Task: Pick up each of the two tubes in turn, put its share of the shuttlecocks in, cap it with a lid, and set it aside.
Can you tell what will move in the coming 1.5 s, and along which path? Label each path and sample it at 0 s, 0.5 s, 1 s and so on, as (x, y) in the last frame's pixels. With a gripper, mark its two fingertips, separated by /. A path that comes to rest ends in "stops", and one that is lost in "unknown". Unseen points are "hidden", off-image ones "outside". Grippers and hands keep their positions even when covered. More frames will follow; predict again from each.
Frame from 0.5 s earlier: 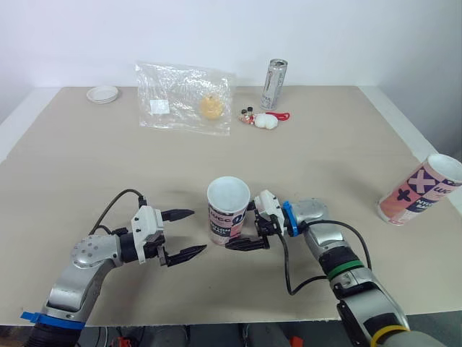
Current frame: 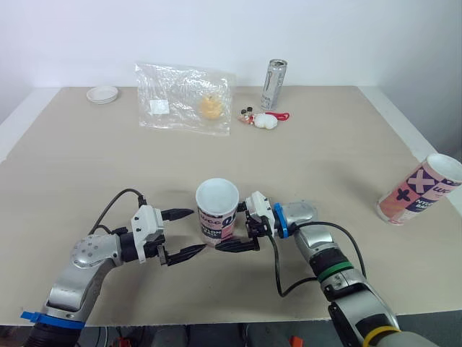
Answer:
pink patterned tube: (217, 212) (215, 212) (277, 177) (338, 170)
left gripper: (206, 244)/(194, 211) (207, 245)/(195, 212) (211, 243)/(198, 209) (216, 240)/(203, 206)
right gripper: (214, 247)/(219, 212) (213, 244)/(218, 214) (256, 205)/(269, 190) (306, 190)/(326, 182)

